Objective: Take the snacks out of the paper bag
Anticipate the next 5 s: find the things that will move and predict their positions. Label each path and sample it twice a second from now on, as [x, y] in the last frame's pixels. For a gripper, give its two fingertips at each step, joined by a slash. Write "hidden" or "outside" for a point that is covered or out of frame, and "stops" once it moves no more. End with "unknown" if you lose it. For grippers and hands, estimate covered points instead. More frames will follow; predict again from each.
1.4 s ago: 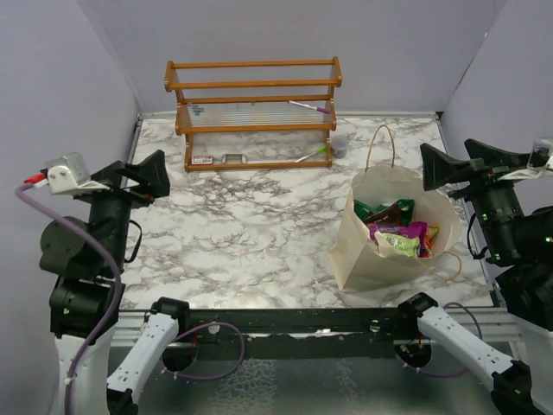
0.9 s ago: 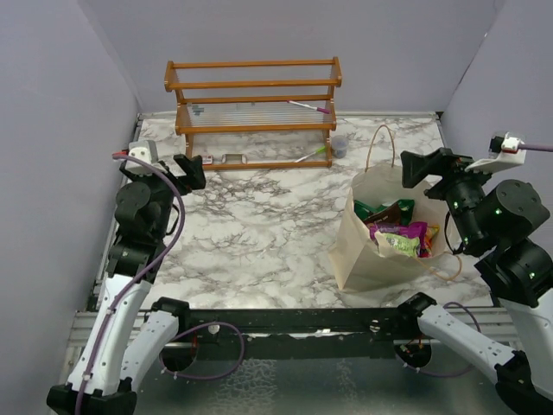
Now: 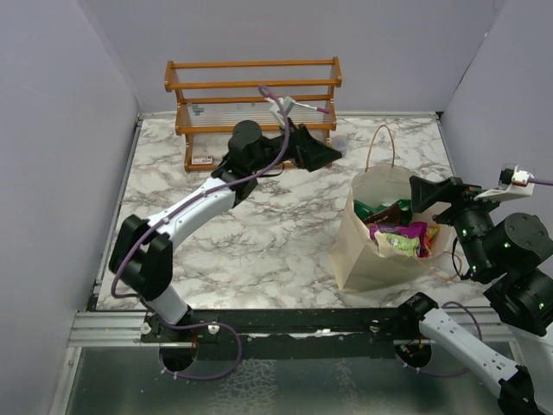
paper bag: [391, 230] [391, 230] [391, 230] [391, 230] [391, 230] [386, 232] [355, 220] [286, 199] [262, 195] [249, 202] [237, 213]
brown chip bag: [386, 220] [386, 220] [386, 220] [386, 220] [386, 220] [380, 220] [347, 206] [274, 185] [251, 180] [241, 185] [234, 194]
dark green chip bag: [383, 214] [383, 214] [383, 214] [383, 214] [383, 214] [378, 212] [341, 197] [265, 178] [241, 172] [233, 176] [228, 183]
small light green packet: [400, 246] [400, 246] [400, 246] [400, 246] [400, 246] [398, 249] [374, 230] [306, 203] [283, 199] [265, 211] [249, 226]
purple snack bag: [398, 235] [398, 235] [398, 235] [398, 235] [398, 235] [395, 233] [364, 212] [290, 189] [268, 183] [255, 192] [243, 206]
robot's left gripper: [327, 145]/[339, 151] [376, 142]/[383, 142] [388, 149]/[390, 149] [391, 146]/[391, 146] [396, 149]/[397, 150] [385, 140]/[385, 140] [320, 134]/[320, 134] [237, 124]/[237, 124] [206, 118]/[206, 118] [201, 104]/[201, 104] [208, 129]/[208, 129]
robot's right gripper: [413, 175]/[448, 180] [428, 180]/[465, 185] [431, 183]/[469, 187] [431, 183]/[469, 187] [431, 183]/[469, 188] [431, 184]/[469, 188] [417, 183]/[453, 185] [363, 193]/[395, 184] [349, 206]/[380, 197] [331, 216]/[356, 210] [307, 231]/[327, 221]

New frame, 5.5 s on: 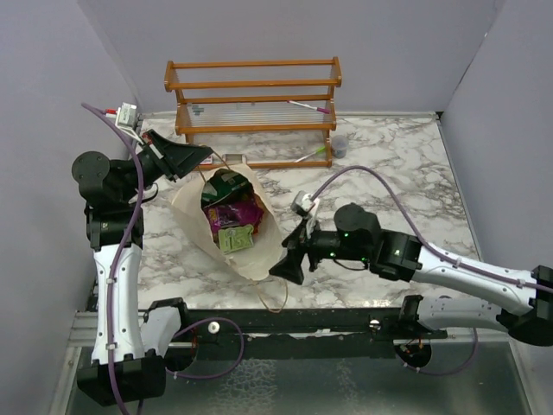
brown chip bag: [228, 201] [228, 201] [228, 202] [225, 205] [225, 204] [222, 203] [217, 200] [233, 196] [277, 179] [340, 210] [317, 219]
dark green chip bag: [225, 189] [225, 189] [226, 190] [226, 192] [224, 188] [222, 187] [214, 185] [213, 190] [218, 193] stops
small light green packet: [235, 238] [235, 238] [235, 239] [237, 240] [238, 238] [236, 243] [229, 247] stops
purple snack bag: [234, 217] [234, 217] [234, 218] hidden [235, 218] [232, 226] [228, 230] [226, 226] stops
robot's left gripper: [210, 147]/[210, 147] [210, 142]/[210, 142] [210, 145]/[210, 145] [211, 145]/[211, 145] [208, 131]/[208, 131] [206, 133]/[206, 133] [200, 129]/[200, 129] [198, 128]/[198, 128] [195, 126]/[195, 126] stops
robot's right gripper: [270, 269]/[282, 244] [247, 264]/[250, 229] [233, 239]/[232, 208] [228, 212]/[223, 192] [226, 201]/[226, 200] [233, 190]/[233, 189] [229, 186]/[230, 185] [236, 145]/[236, 144] [299, 124]/[300, 122] [339, 160]/[340, 159] [338, 199]/[339, 199]

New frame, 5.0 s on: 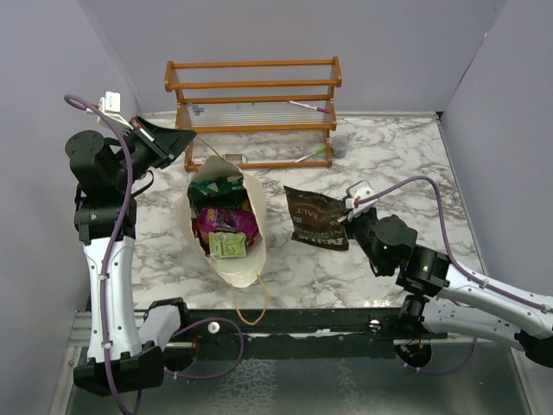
paper bag: [225, 222] [225, 224] [226, 233] [226, 235] [226, 235] [226, 235] [226, 235] [226, 235] [226, 235] [225, 232] [224, 231]
brown chip bag: [317, 219] [334, 205] [349, 201] [367, 197] [371, 194] stops
robot's left gripper: [193, 130]/[193, 130] [194, 132]/[194, 132] [202, 147]/[202, 147] [204, 144]/[204, 144] [205, 145]/[205, 145] [205, 145]/[205, 145] [205, 147]/[205, 147] [206, 148]/[206, 148] [205, 146]/[205, 146] [205, 144]/[205, 144] [203, 142]/[203, 142]
robot's right gripper: [338, 199]/[339, 199] [368, 171]/[369, 171] [388, 180]/[389, 180] [411, 177]/[423, 185] [356, 162]/[378, 164] [338, 200]/[357, 195] [249, 277]/[255, 242] [221, 246]/[222, 215] [222, 214]/[220, 197] [220, 194]/[220, 190] [219, 197]/[219, 196]

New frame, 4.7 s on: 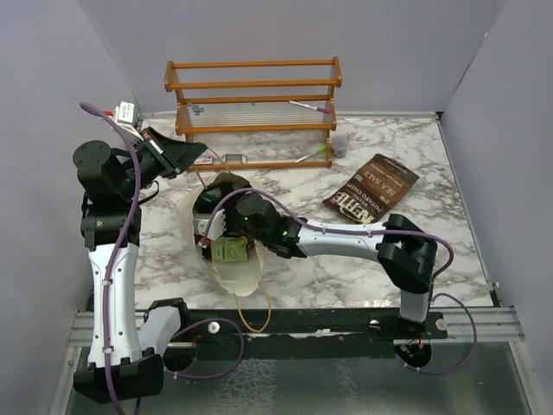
dark green chip bag: [219, 197] [216, 199] [213, 200] [248, 198] [307, 189] [332, 185] [346, 197] [354, 199] [364, 189] [366, 179] [370, 170]
robot's left gripper: [204, 144]/[204, 144] [201, 139]/[201, 139] [197, 132]/[197, 132] [198, 134]/[198, 134] [197, 137]/[197, 137] [197, 137]/[197, 137] [197, 141]/[197, 141] [197, 140]/[197, 140] stops
robot's right gripper: [220, 196]/[220, 195] [220, 197]/[220, 196] [218, 185]/[218, 183] [239, 162]/[239, 161] [344, 131]/[346, 130] [353, 167]/[354, 167] [359, 168]/[360, 168] [378, 168]/[379, 167] [387, 157]/[388, 156] [379, 144]/[380, 144] [371, 156]/[390, 147]

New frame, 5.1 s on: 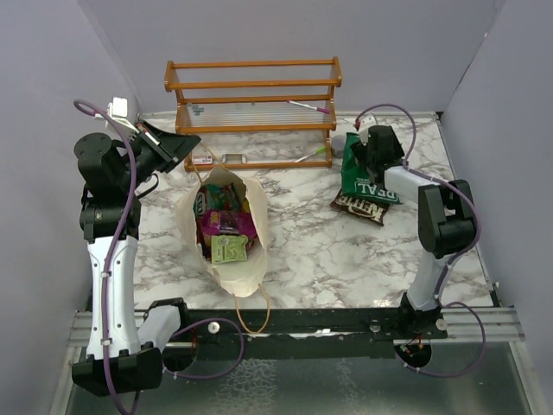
small light green packet: [229, 249] [229, 250] [229, 251] [229, 251] [229, 251] hidden hidden hidden hidden [271, 210] [337, 174]
robot's left gripper: [198, 136]/[198, 136] [200, 141]/[200, 141] [200, 141]/[200, 141] [199, 142]/[199, 142] [200, 144]/[200, 144] stops
robot's right gripper: [371, 157]/[394, 147] [353, 156]/[380, 151] [307, 229]/[322, 210] [258, 268]/[256, 230] [232, 264]/[230, 244] [229, 257]/[226, 242] [233, 255]/[231, 232] [228, 249]/[228, 245] [231, 243]/[231, 239] [273, 212]/[275, 206] [341, 180]/[345, 179]

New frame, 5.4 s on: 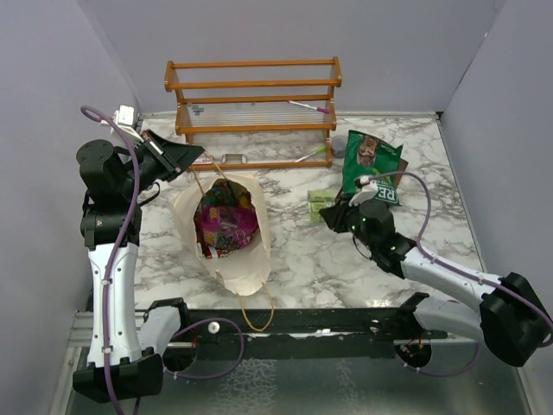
small light green packet: [322, 205] [360, 165] [367, 169] stops
robot's right gripper: [322, 210]/[326, 210] [363, 161]/[365, 163] [365, 173]/[367, 177] [376, 165]/[390, 178] [364, 182]/[379, 187] [300, 256]/[305, 234] [230, 278]/[232, 241] [229, 255]/[227, 225] [226, 240]/[227, 212] [225, 233]/[225, 231] [234, 233]/[234, 231]

